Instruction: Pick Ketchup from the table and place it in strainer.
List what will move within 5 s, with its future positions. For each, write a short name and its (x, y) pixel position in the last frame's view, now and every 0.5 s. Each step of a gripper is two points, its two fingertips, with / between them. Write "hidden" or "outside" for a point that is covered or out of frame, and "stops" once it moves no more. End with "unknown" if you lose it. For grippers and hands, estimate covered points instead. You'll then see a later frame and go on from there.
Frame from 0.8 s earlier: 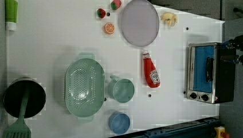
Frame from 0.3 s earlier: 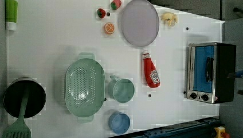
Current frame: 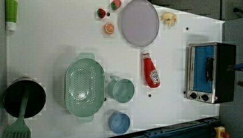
red ketchup bottle: (151, 71) (151, 71) (151, 71) (151, 71) (152, 71) (156, 72) (160, 72) (164, 72) (167, 64) (112, 93) (91, 95)
robot gripper: (227, 68)/(240, 83) (190, 71)/(203, 79) (174, 74)/(180, 74) (159, 76)/(166, 76) (148, 78)/(154, 77) (152, 79)/(158, 79) (155, 80)/(162, 80) (159, 80)/(165, 81) (158, 74)/(166, 76) (104, 105)/(113, 105) (83, 106)/(92, 106)

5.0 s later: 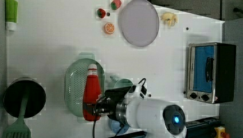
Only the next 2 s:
red ketchup bottle: (92, 95) (86, 93) (83, 91) stops
robot gripper: (83, 106)/(92, 106) (85, 97)/(93, 98) (101, 84)/(108, 85) (153, 66)/(163, 74) (192, 57)/(204, 72)

